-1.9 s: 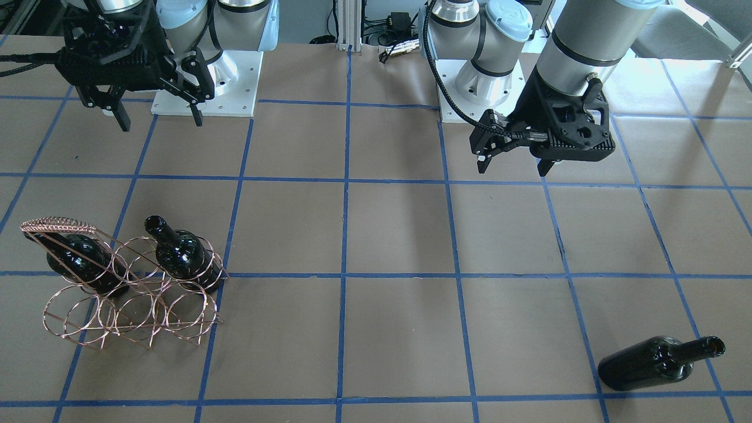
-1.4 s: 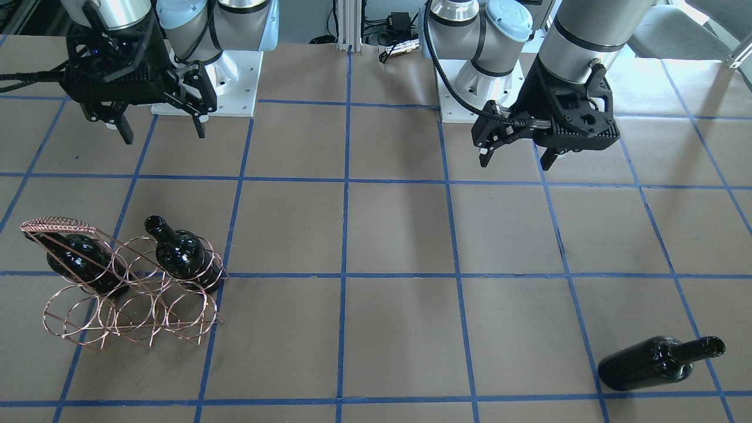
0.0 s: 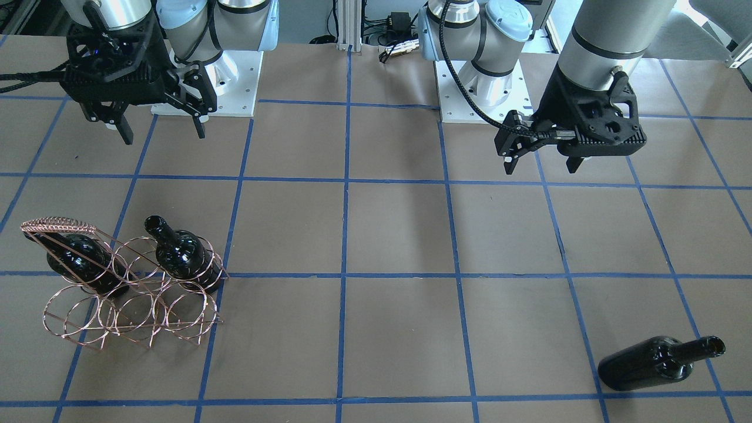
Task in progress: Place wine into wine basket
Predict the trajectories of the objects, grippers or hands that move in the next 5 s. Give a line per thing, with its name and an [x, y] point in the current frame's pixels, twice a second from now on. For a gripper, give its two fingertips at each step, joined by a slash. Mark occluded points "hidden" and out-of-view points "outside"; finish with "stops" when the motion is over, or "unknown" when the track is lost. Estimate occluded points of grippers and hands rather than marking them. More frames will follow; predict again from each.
dark wine bottle: [653, 363] [653, 363] [653, 363] [653, 363] [653, 363] [653, 363] [653, 363] [653, 363] [653, 363] [654, 362] [607, 345]
robot's left gripper: [569, 170]/[512, 170] [609, 188]/[552, 188] [701, 233]/[639, 232] [745, 296]/[684, 292] [741, 336]/[681, 332] [738, 358]/[682, 355] [729, 362]/[680, 359] [719, 357]/[674, 355] [714, 355]/[672, 353] [699, 355]/[681, 354] [704, 348]/[685, 347]

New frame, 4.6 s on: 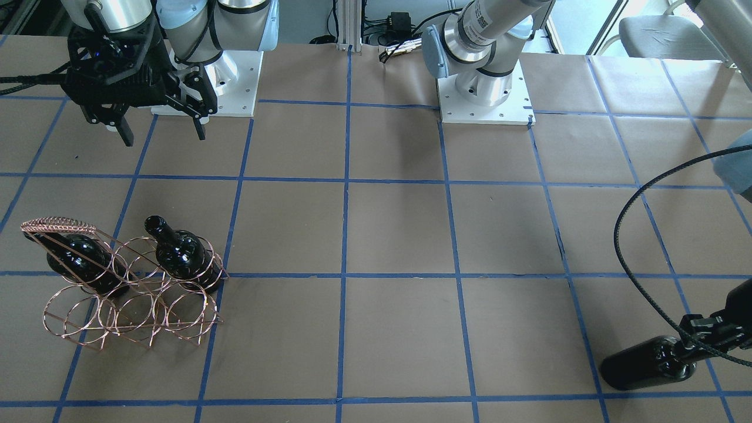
dark wine bottle: [654, 362] [597, 341] [539, 320] [475, 295] [422, 272] [396, 255] [370, 238] stops
robot's left gripper: [700, 355]/[681, 354] [703, 346]/[683, 345] [617, 319]/[597, 319] [486, 266]/[468, 267] [403, 227]/[385, 228] [388, 216]/[371, 216] [396, 214]/[365, 215] [445, 213]/[390, 217] [565, 238]/[509, 248] [594, 242]/[539, 253] [596, 244]/[542, 256]
robot's right gripper: [200, 137]/[132, 142] [200, 137]/[133, 142] [200, 137]/[133, 142] [201, 136]/[133, 141] [202, 138]/[135, 143] [202, 138]/[135, 143] [203, 138]/[136, 143] [203, 138]/[136, 143] [259, 128]/[195, 134] [359, 148]/[301, 148] [395, 184]/[340, 179]

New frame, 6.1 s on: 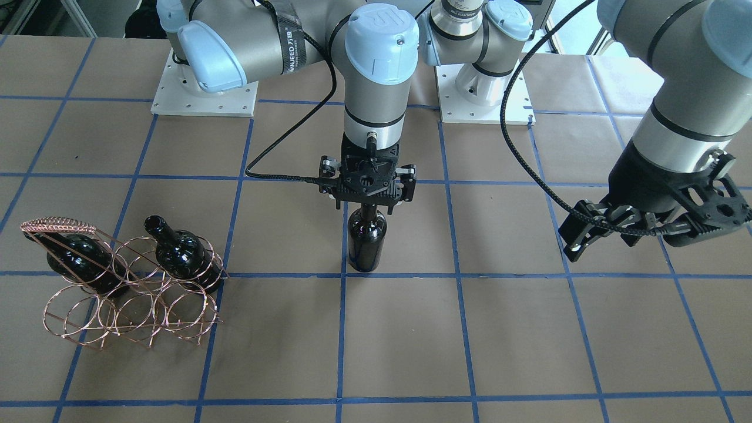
dark wine bottle: [367, 236] [367, 236] [357, 231] [328, 215] [270, 205] [197, 200] [124, 195] [114, 209] [113, 225] [117, 231] [123, 236]
robot's left gripper: [623, 243]/[570, 256] [633, 242]/[581, 255] [637, 234]/[586, 248] [636, 235]/[585, 249] [631, 225]/[580, 238] [630, 219]/[579, 231] [628, 220]/[577, 232] [628, 213]/[576, 226] [633, 200]/[580, 213] stops
robot's right gripper: [388, 212]/[339, 206] [381, 213]/[347, 209] [378, 211]/[359, 209] [353, 198]/[334, 196] [243, 142]/[221, 140] [127, 120]/[103, 120] [90, 147]/[65, 147] [88, 173]/[63, 173] [85, 186]/[60, 185] [89, 193]/[64, 192] [98, 199]/[74, 199]

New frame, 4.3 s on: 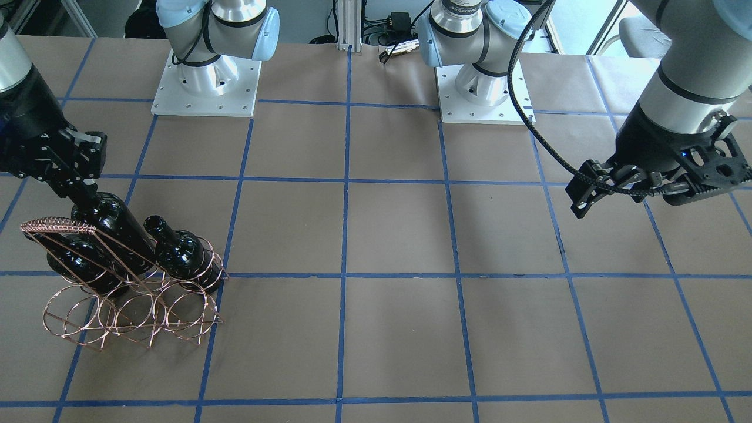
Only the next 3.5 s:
dark wine bottle: [115, 229] [121, 234] [126, 239] [130, 244] [134, 248] stops
robot's left gripper: [632, 201]/[579, 214] [631, 199]/[578, 212] [624, 197]/[570, 209] [596, 199]/[541, 205] [576, 193]/[519, 193] [572, 191]/[514, 190] stops
robot's right gripper: [87, 191]/[63, 191] [92, 196]/[68, 196] [103, 207]/[80, 207] [113, 222]/[91, 223] [123, 235]/[101, 236] [125, 237]/[94, 239] [134, 189]/[65, 192] [194, 128]/[125, 128]

